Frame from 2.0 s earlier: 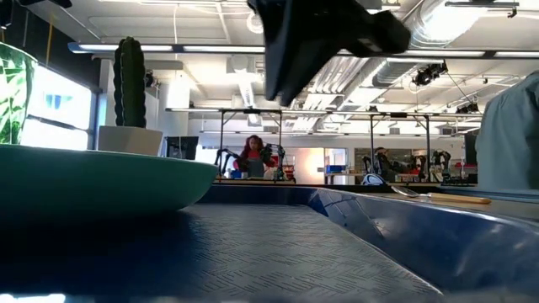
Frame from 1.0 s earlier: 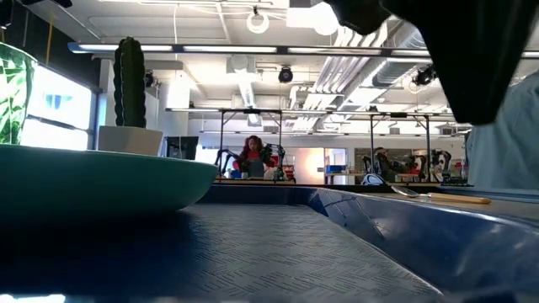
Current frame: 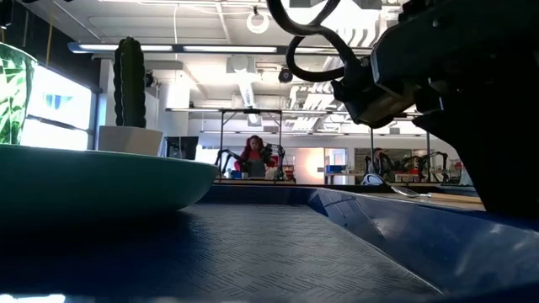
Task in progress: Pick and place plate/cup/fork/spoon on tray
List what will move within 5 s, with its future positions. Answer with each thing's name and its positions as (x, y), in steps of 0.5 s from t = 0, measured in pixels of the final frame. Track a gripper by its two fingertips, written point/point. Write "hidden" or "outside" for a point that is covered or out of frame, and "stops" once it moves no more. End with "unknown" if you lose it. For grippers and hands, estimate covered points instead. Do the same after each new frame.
fork with wooden handle: hidden hidden hidden (377, 92) (274, 71) (275, 48) (255, 77) (257, 170) (245, 215) (244, 225) (238, 227)
robot's right gripper: outside outside (504, 171)/(513, 172) (332, 107)/(342, 112) (264, 94)/(272, 98) (270, 61)/(277, 64) (252, 100)/(260, 104) (251, 181)/(261, 184) (244, 217)/(254, 221) (240, 221)/(251, 225) (235, 222)/(258, 230)

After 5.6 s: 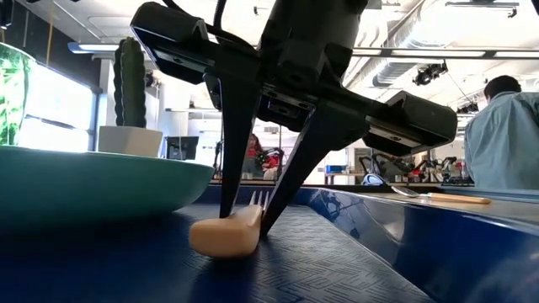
robot's right gripper: (226, 220)/(257, 232) (225, 210)/(256, 222) (229, 198)/(260, 210) (260, 153)/(288, 163) (313, 112)/(331, 118) (351, 98)/(361, 99) (368, 88)/(372, 87) (433, 114)/(439, 112) (422, 107)/(435, 111) (357, 101)/(377, 115) (335, 151)/(359, 165)

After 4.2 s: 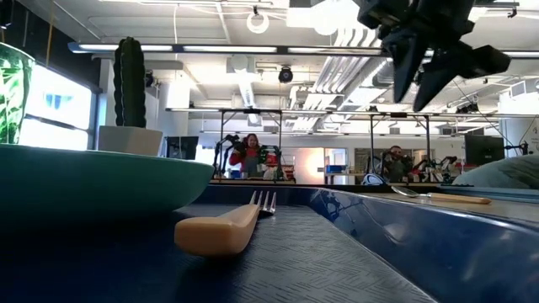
fork with wooden handle: (224, 228) (224, 228) (224, 228) (224, 228) (235, 227) (264, 225) (299, 222) (381, 214) (462, 209) (477, 209) (490, 208)
dark blue tray: (265, 246) (265, 246) (265, 246) (265, 246) (266, 246) (267, 245) (269, 244) (269, 243) (269, 241) (270, 238) (271, 234)
teal plate: (72, 187) (72, 187) (72, 187) (72, 187) (76, 187) (85, 187) (98, 187) (151, 186) (229, 186) (256, 186) (289, 186)
green translucent cup: (8, 118) (8, 118) (8, 118) (8, 118) (10, 118) (14, 118) (21, 118) (71, 123) (132, 129) (148, 130) (172, 132)
robot's right gripper: (397, 103)/(414, 111) (345, 118)/(367, 131) (328, 168)/(353, 181) (321, 180)/(346, 193) (318, 198)/(343, 211) (332, 205)/(357, 215) (344, 210)/(368, 218) (368, 212)/(392, 217) (413, 206)/(436, 205) (432, 202)/(454, 199) (442, 198)/(463, 192)

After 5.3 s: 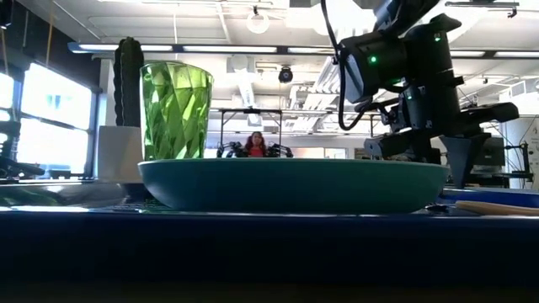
robot's left gripper: outside outside outside outside outside (178, 7)/outside (192, 53)/(198, 43) (176, 81)/(181, 74) (171, 92)/(177, 85) (169, 103)/(174, 99) (171, 101)/(172, 101)
robot's right gripper: (438, 195)/(457, 190) (431, 194)/(449, 188) (418, 166)/(436, 164) (398, 130)/(415, 132) (388, 109)/(403, 113) (387, 96)/(399, 100) stops

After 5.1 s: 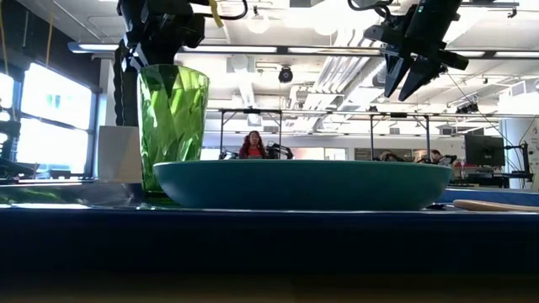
green translucent cup: (172, 132) (165, 132) (162, 132) stops
robot's left gripper: (171, 101)/(171, 101) (165, 101)/(166, 100) (163, 95)/(163, 95) (162, 98)/(163, 98) (161, 98)/(162, 97) (161, 99)/(163, 97) (163, 98)/(166, 95) (163, 90)/(167, 86) (163, 71)/(167, 66) (191, 39)/(194, 32) (200, 31)/(203, 24)
robot's right gripper: (386, 97)/(399, 101) (386, 97)/(399, 101) (387, 97)/(399, 101) (387, 97)/(399, 101) (387, 97)/(399, 101) (387, 97)/(399, 101) (387, 97)/(399, 101) (389, 98)/(401, 103) (378, 87)/(391, 97) (381, 116)/(395, 123) (384, 165)/(399, 168)

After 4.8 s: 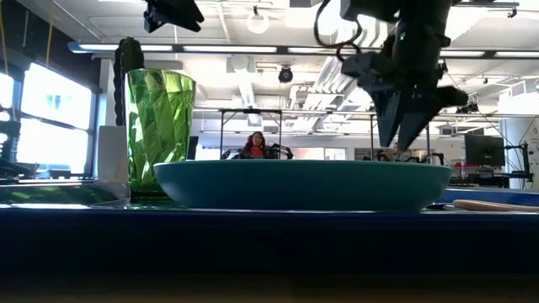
teal plate: (302, 185) (302, 185) (302, 185) (285, 184) (280, 184) stops
robot's right gripper: (383, 147)/(398, 151) (387, 175)/(402, 177) (385, 183)/(400, 184) (375, 181)/(390, 184) (382, 183)/(397, 186) (402, 170)/(415, 170) (425, 148)/(433, 145) (456, 155)/(463, 150) (450, 154)/(460, 155) (434, 164)/(446, 164) (433, 190)/(445, 189)

